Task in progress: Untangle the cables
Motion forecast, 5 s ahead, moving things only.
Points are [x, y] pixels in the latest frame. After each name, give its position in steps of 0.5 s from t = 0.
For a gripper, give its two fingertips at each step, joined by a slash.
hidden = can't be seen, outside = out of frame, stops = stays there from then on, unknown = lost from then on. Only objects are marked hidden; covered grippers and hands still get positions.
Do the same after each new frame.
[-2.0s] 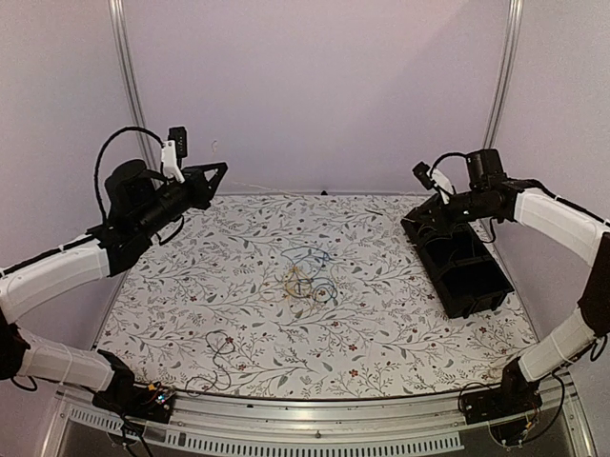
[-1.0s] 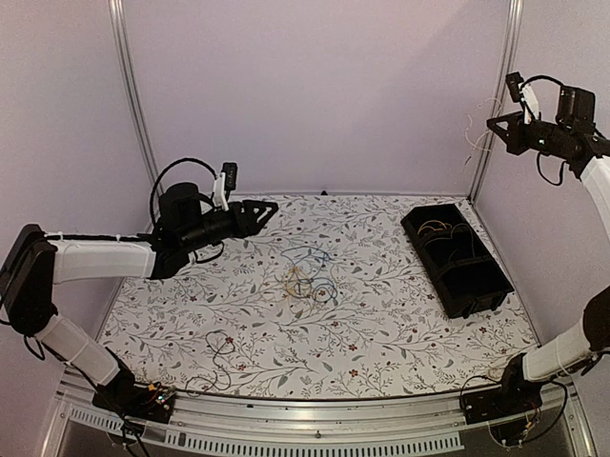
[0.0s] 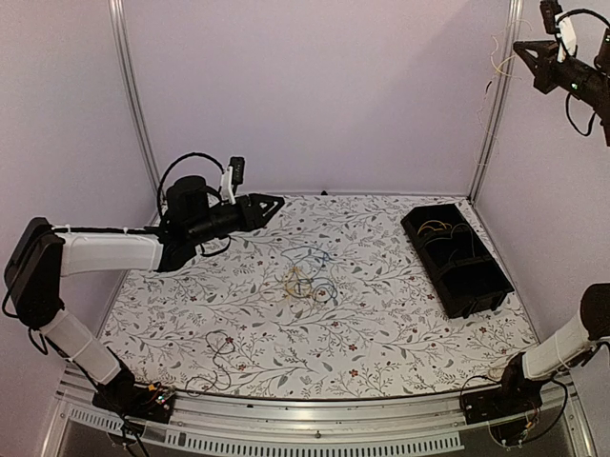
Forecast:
yellow cable: [494, 103] [472, 119] [468, 141] [462, 154] [454, 163] [445, 178] [432, 217] [439, 219] [436, 221] [429, 226] [431, 227]
robot's left gripper: [274, 204]/[284, 202] [275, 205]/[285, 204] [276, 206]/[285, 204] [277, 210]/[287, 208] [280, 215]/[289, 213] [281, 218]/[290, 217] [278, 225]/[287, 224] [278, 225]/[288, 224] [278, 228]/[287, 227] [275, 233]/[285, 232] [275, 233]/[284, 232]
robot's right gripper: [514, 47]/[515, 47] [497, 70]/[497, 70] [487, 95]/[487, 94] [480, 116]/[480, 116] [467, 119]/[467, 119] [463, 142]/[464, 142] [451, 194]/[452, 194] [470, 179]/[470, 178] [465, 177]/[465, 177] [441, 211]/[442, 211] [458, 221]/[459, 220]

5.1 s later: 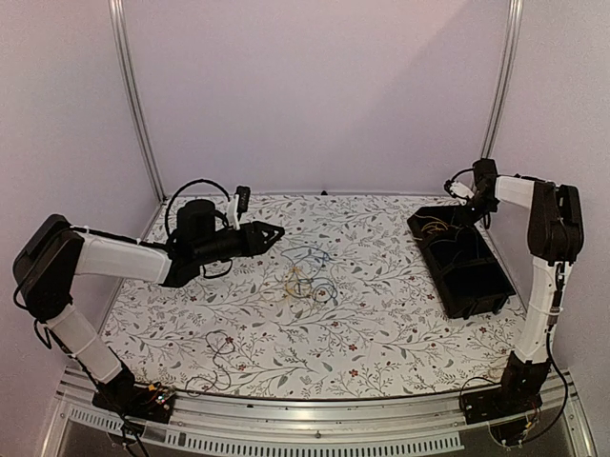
yellow cable: [432, 228] [438, 225] [437, 228] [438, 228] [441, 228] [446, 231] [449, 233] [444, 230] stops
robot's left gripper: [275, 234]/[284, 232] [275, 233]/[284, 232] [275, 234]/[284, 232] [275, 233]/[284, 231] [274, 237]/[283, 235] [275, 236]/[284, 234] [274, 238]/[283, 236] [269, 242]/[279, 240] [252, 269]/[263, 268] [261, 290]/[266, 288] [270, 256]/[270, 256]
robot's right gripper: [458, 221]/[461, 219] [449, 193]/[460, 183] [404, 225]/[412, 216] [402, 246]/[409, 238] [412, 241]/[412, 240] [444, 231]/[444, 230] [437, 227]/[446, 217] [431, 214]/[440, 205] [348, 241]/[352, 230] [325, 255]/[328, 242] [318, 251]/[322, 235]

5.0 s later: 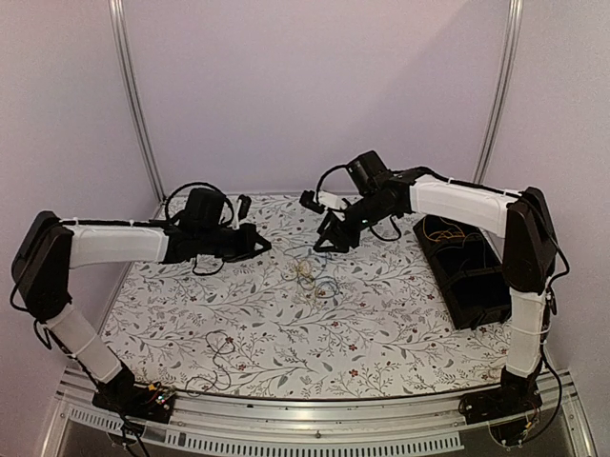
yellow cable: [300, 273] [299, 232] [298, 234] [299, 236] [300, 234] [303, 235] [307, 232] [323, 212] [352, 184] [383, 168] [417, 155]
thin black cable: [309, 281] [294, 269] [294, 269] [294, 269] [294, 269] [294, 269] [294, 269] [294, 270] [302, 272] [314, 269] [325, 261]
robot's left gripper: [270, 248]/[270, 248] [279, 191]/[279, 191] [284, 195]/[284, 195] [293, 199]/[293, 199] [296, 195]/[296, 195] [298, 198]/[298, 198] [308, 202]/[316, 205] [324, 204]/[324, 204] [317, 268]/[317, 268] [314, 256]/[314, 257] [298, 264]/[306, 266]
robot's right gripper: [316, 249]/[321, 232] [298, 208]/[306, 189] [332, 186]/[339, 172] [311, 212]/[312, 197] [311, 217]/[314, 210] [321, 205]/[327, 196] [324, 202]/[324, 201] [358, 156]/[359, 156] [397, 97]/[397, 97] [466, 52]/[467, 52] [501, 39]/[501, 39]

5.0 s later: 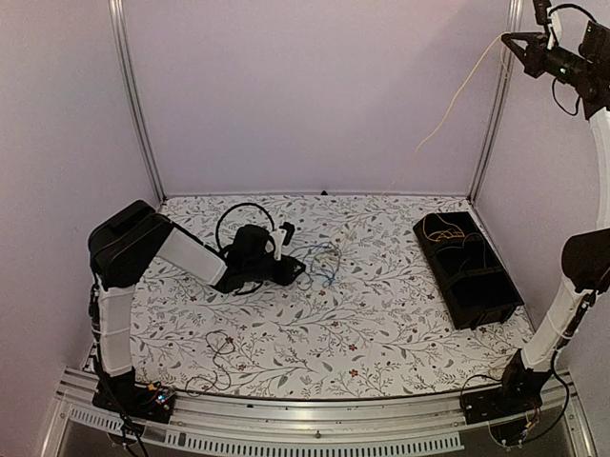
yellow cable: [419, 154] [443, 148] [432, 167] [405, 172] [394, 172] [386, 181] [345, 150] [340, 168] [352, 211] [356, 228] [355, 229]
blue cable: [319, 264] [339, 267] [348, 266] [348, 267] [349, 267] [348, 267] [326, 250] [328, 255] [340, 273] [339, 285] [339, 285]
thin black cable: [326, 261] [366, 250] [366, 259] [361, 259] [360, 260] [359, 260] [312, 245] [315, 242] [343, 254] [349, 274] [350, 269]
robot's left gripper: [296, 265]/[304, 268] [297, 271]/[297, 271] [316, 239]/[329, 246] [379, 208]/[392, 220] [405, 234]/[407, 236] [395, 235]/[395, 235] [336, 53]/[336, 53] [352, 106]/[352, 106] [366, 153]/[366, 153] [364, 165]/[364, 165] [363, 171]/[363, 171]
robot's right gripper: [502, 38]/[502, 38] [510, 20]/[511, 20] [476, 49]/[476, 48] [426, 62]/[426, 62] [415, 65]/[415, 64] [415, 80]/[416, 80] [410, 174]/[412, 173] [393, 155]/[399, 140] [371, 161]/[376, 135] [367, 181]/[366, 150] [372, 174]/[369, 144]

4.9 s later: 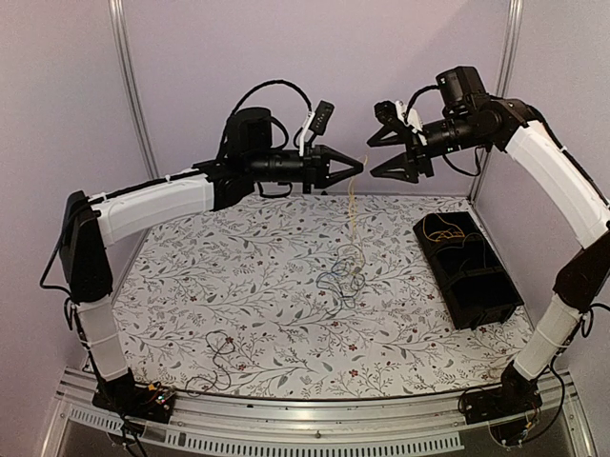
yellow cable: [355, 228] [356, 231] [356, 220] [370, 177] [399, 122] [434, 146] [461, 163] [462, 148] [458, 145] [453, 162] [451, 189]
robot's left gripper: [361, 169]/[361, 169] [363, 173]/[363, 173] [350, 191]/[356, 202] [360, 250]/[366, 256] [352, 264]/[356, 266] [331, 263]/[338, 265] [327, 250]/[336, 253] stops
robot's right gripper: [372, 174]/[370, 146] [368, 177]/[365, 161] [366, 166]/[366, 165] [370, 128]/[370, 128] [431, 50]/[431, 49] [465, 75]/[465, 75] [480, 99]/[480, 99] [482, 92]/[482, 91] [484, 75]/[484, 75] [478, 94]/[478, 94] [473, 134]/[473, 134]

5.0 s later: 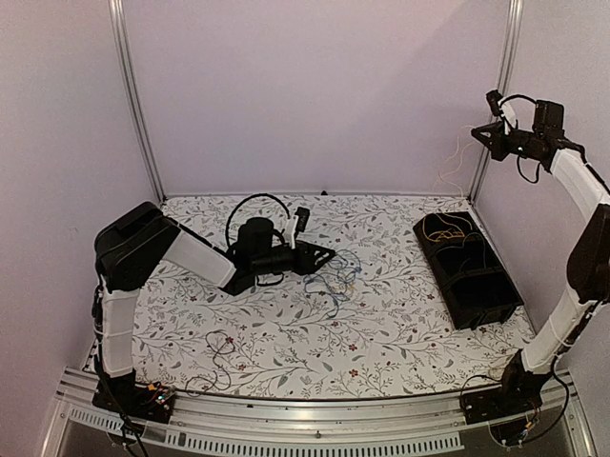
yellow cable: [451, 189] [457, 184] [450, 201] [446, 216] [440, 231] [441, 229] [442, 223] [442, 226] [440, 231] [447, 215] [444, 222]
robot's right gripper: [474, 132]/[474, 132] [482, 122]/[482, 122] [475, 149]/[476, 149] [475, 174]/[475, 174] [454, 211]/[455, 211] [449, 222]/[449, 222] [462, 184]/[462, 184] [462, 197]/[463, 197] [461, 212]/[461, 211] [474, 172]/[475, 172] [469, 190]/[469, 190]

